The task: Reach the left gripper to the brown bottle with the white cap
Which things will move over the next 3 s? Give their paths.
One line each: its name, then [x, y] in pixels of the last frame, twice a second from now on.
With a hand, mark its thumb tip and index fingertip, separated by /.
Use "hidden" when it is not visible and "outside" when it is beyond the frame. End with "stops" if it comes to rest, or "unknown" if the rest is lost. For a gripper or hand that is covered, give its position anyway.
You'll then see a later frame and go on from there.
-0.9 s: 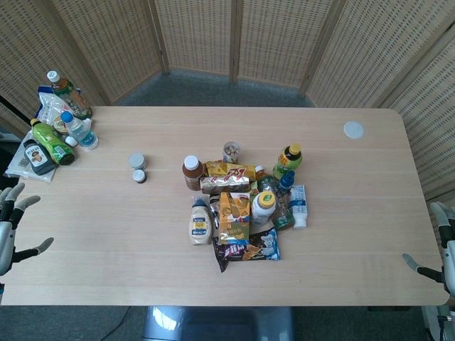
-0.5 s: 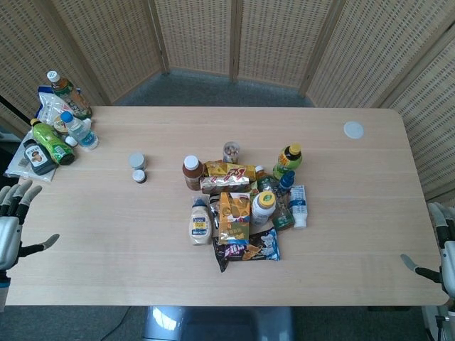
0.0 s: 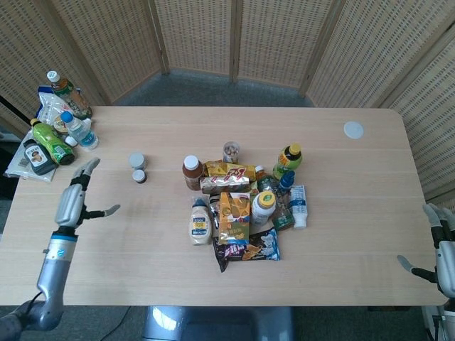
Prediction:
brown bottle with white cap: [193, 173] [193, 173] [193, 173] [193, 172] [187, 163] [165, 151] [146, 143]
left robot hand: [119, 206]/[99, 159] [161, 188]/[141, 146] [193, 186]/[176, 143] [205, 183]/[189, 143] [197, 171]/[186, 144] [174, 160]/[165, 134] [154, 153]/[146, 124]
right robot hand: [397, 256]/[424, 205] [394, 257]/[419, 206] [400, 255]/[428, 204] [404, 253]/[433, 202] [401, 254]/[430, 203] [399, 255]/[427, 204] [397, 256]/[425, 204]

